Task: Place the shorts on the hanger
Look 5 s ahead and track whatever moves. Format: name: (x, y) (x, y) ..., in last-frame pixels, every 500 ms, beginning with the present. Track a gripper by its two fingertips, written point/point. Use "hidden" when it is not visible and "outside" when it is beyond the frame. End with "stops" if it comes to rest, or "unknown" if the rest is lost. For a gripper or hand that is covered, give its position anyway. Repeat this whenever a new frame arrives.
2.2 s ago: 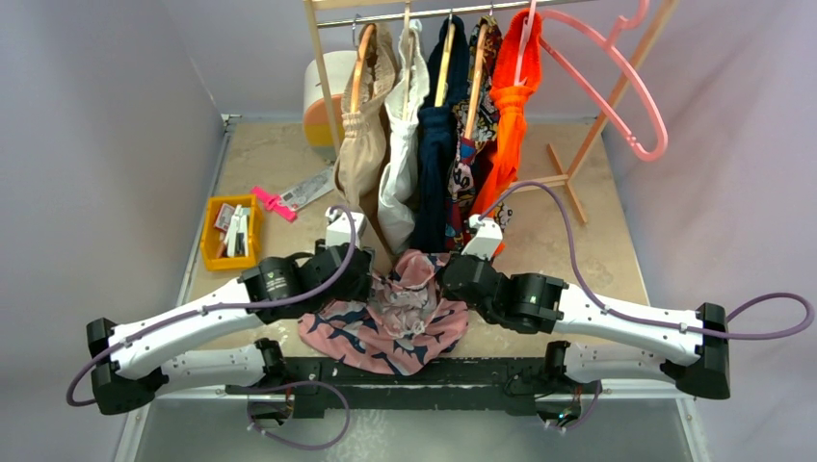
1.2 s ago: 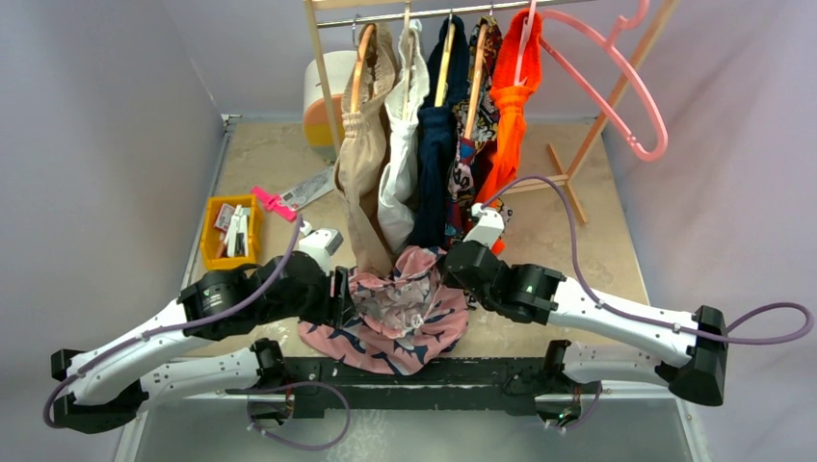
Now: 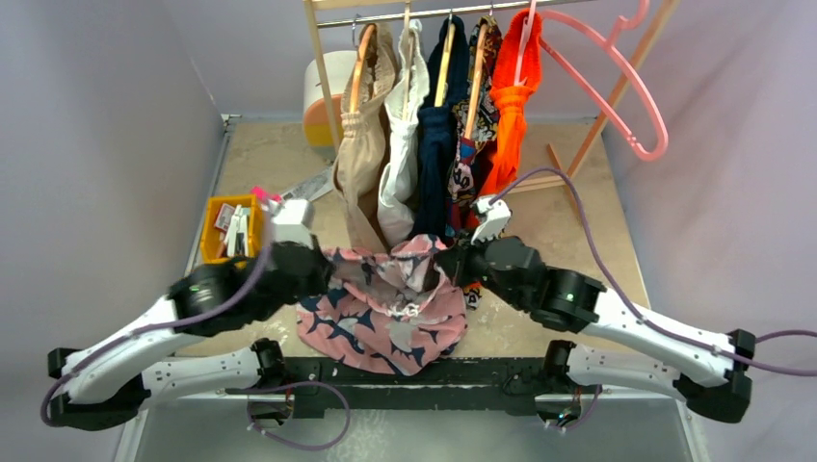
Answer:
pink and navy patterned shorts: (384, 306) (374, 262) (364, 235) (383, 245) (377, 248) (395, 283) (399, 310) (400, 314) stops
robot's left gripper: (334, 264)/(334, 264) (281, 193)/(281, 193) (255, 168)/(255, 168) (239, 147)/(239, 147) (276, 183)/(276, 183) (345, 245)/(345, 245) (338, 263)/(338, 263) (347, 274)/(347, 274) stops
robot's right gripper: (437, 255)/(437, 255) (439, 193)/(439, 193) (466, 163)/(466, 163) (506, 153)/(506, 153) (454, 192)/(454, 192) (440, 244)/(440, 244) (460, 270)/(460, 270) (453, 286)/(453, 286) (441, 283)/(457, 282) (437, 271)/(458, 261) (416, 243)/(439, 216)

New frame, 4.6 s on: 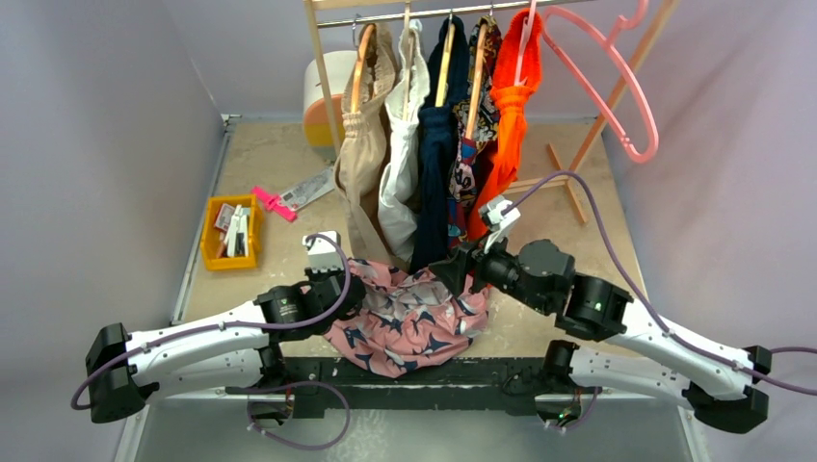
robot's left gripper: (345, 277)/(348, 277) (347, 278)/(349, 278) (348, 277)/(351, 277) (352, 276)/(354, 276) (360, 276)/(363, 276) (365, 278)/(367, 278) (368, 279)/(370, 280) stops
robot's right gripper: (431, 266)/(451, 251) (412, 209)/(440, 179) (471, 69)/(528, 57) (583, 51)/(634, 63) (631, 91)/(679, 113) (635, 112)/(683, 135) (620, 119)/(660, 135) (604, 119)/(634, 129) (605, 91)/(629, 100) (602, 78)/(618, 84) (602, 75)/(603, 76)

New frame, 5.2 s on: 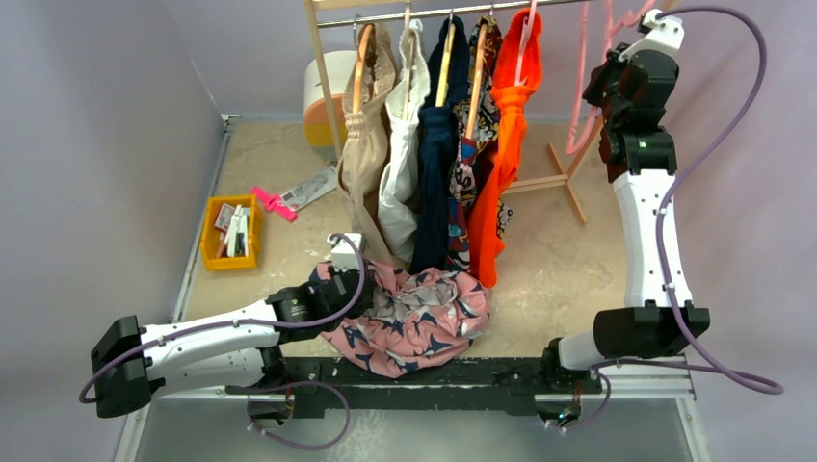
pink plastic hanger: (595, 59) (587, 64) (587, 68) (595, 66) (599, 77) (612, 114) (602, 178) (529, 193) (448, 221) (415, 230) (409, 246)
robot's left gripper: (370, 282)/(373, 282) (370, 282)/(372, 282) (371, 283)/(373, 283) (372, 283)/(374, 283) (371, 284)/(373, 284) (365, 285)/(368, 285) (347, 283)/(364, 283) (324, 267)/(347, 262) (237, 213)/(257, 210) (310, 189)/(332, 222) (370, 223)/(381, 261)
robot's right gripper: (600, 72)/(600, 72) (593, 77)/(594, 77) (594, 83)/(594, 83) (606, 70)/(606, 70) (602, 89)/(602, 89) (619, 136)/(619, 136) (625, 201)/(625, 201) (564, 230)/(564, 229) (502, 234)/(502, 234) (464, 236)/(464, 236) (453, 250)/(453, 250)

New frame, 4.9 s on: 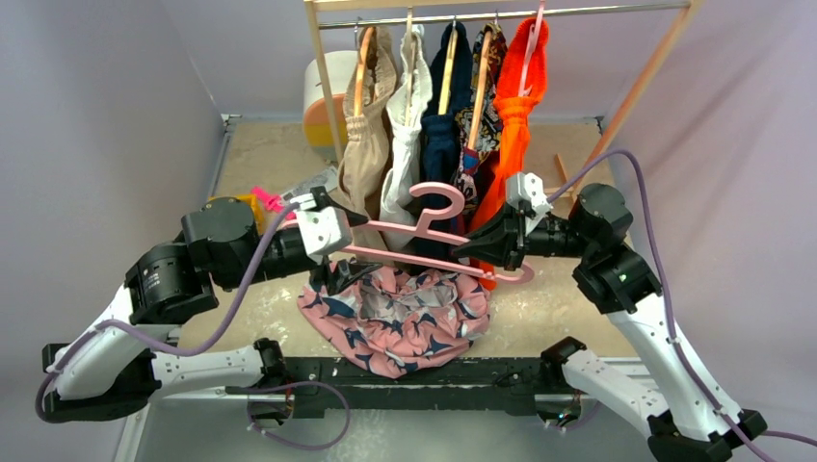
pink plastic hanger: (408, 244) (410, 258) (411, 266) (410, 268) (412, 263) (428, 265) (443, 267) (444, 267) (451, 266) (464, 278) (479, 294)
robot's left gripper: (371, 222)/(383, 260) (357, 228)/(366, 269) (377, 258)/(378, 266) (375, 265)/(375, 266) (383, 265)/(383, 265) (407, 268)/(407, 269) (413, 266)/(413, 266) (415, 264)/(416, 265) (402, 241)/(409, 269) (324, 244)/(344, 268) (319, 271)/(349, 266)
robot's right gripper: (454, 248)/(454, 248) (453, 263)/(453, 263) (451, 268)/(451, 268) (449, 271)/(448, 263) (449, 272)/(445, 245) (448, 266)/(445, 241) (449, 266)/(446, 245) (447, 261)/(446, 253) (449, 250)/(449, 250) (472, 269)/(472, 269) (470, 277)/(470, 277)

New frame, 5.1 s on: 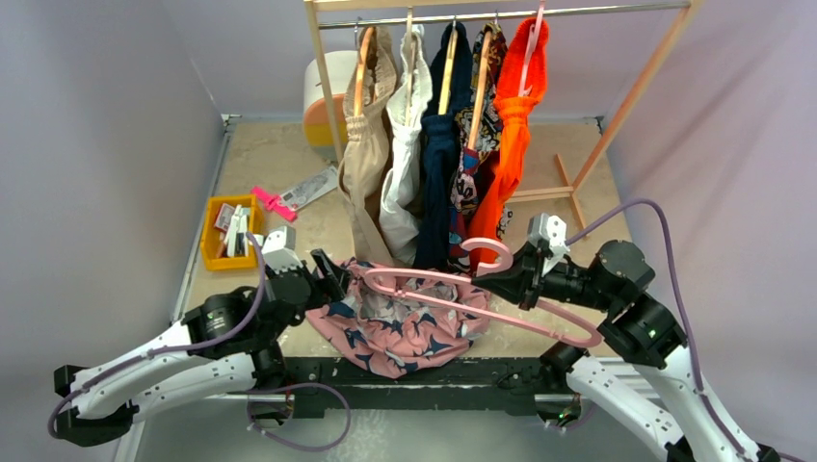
pink and navy patterned shorts: (396, 315) (399, 316) (401, 317) (402, 317) (401, 315) (400, 314) (398, 313) (389, 309) (361, 285) (326, 241) (297, 210)
pink plastic hanger: (483, 299) (485, 298) (484, 296) (483, 296) (478, 296) (475, 294) (465, 287) (426, 286) (384, 263) (359, 230) (338, 204)
robot's left gripper: (321, 278)/(350, 272) (349, 292)/(373, 292) (353, 301)/(370, 301) (356, 294)/(363, 294) (352, 281)/(352, 281) (351, 274)/(351, 274) (356, 275)/(356, 275) (356, 263)/(356, 263) (342, 239)/(342, 239) (322, 207)/(322, 207) (340, 177)/(340, 177)
robot's right gripper: (472, 277)/(472, 277) (475, 275)/(475, 275) (471, 272)/(471, 272) (470, 272)/(470, 272) (465, 273)/(465, 273) (460, 270)/(460, 270) (450, 266)/(450, 265) (410, 269)/(410, 269) (372, 244)/(372, 244) (359, 212)/(359, 212) (334, 184)/(334, 184)

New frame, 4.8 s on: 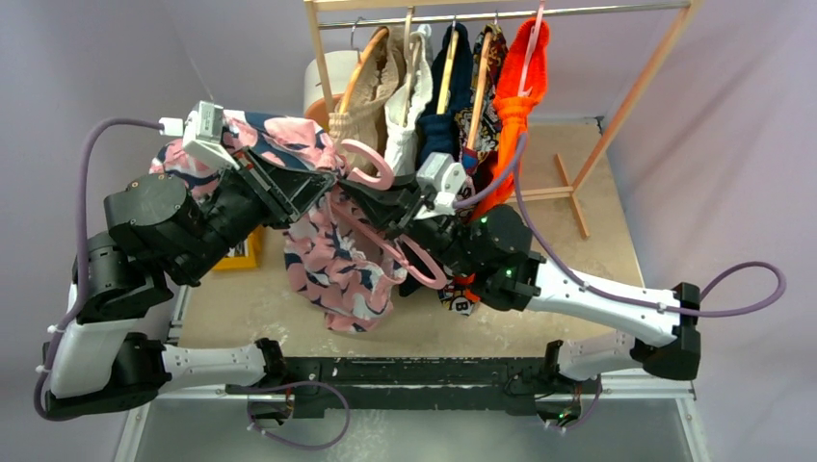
pink and navy patterned shorts: (299, 211) (294, 208) (307, 218) (314, 206) (320, 193) (328, 189) (343, 229) (359, 269) (366, 290) (371, 300) (380, 310)
pink plastic hanger: (340, 204) (336, 203) (357, 208) (366, 200) (375, 193) (386, 191) (405, 222) (423, 253) (425, 268) (426, 276) (428, 283)
robot's left gripper: (335, 174)/(335, 174) (333, 176)/(333, 176) (317, 172)/(317, 172) (369, 175)/(369, 175) (354, 193)/(366, 195) (287, 184)/(298, 195) (145, 149)/(150, 166) (217, 148)/(233, 172) (383, 195)/(395, 229) (390, 217)/(401, 266) (412, 227)/(417, 275)
robot's right gripper: (342, 179)/(342, 179) (341, 180)/(341, 180) (371, 192)/(371, 192) (356, 188)/(356, 187) (388, 177)/(388, 177) (430, 189)/(430, 189) (463, 207)/(463, 207) (447, 252)/(447, 252) (443, 260)/(443, 260) (451, 267)/(451, 267) (440, 273)/(440, 273)

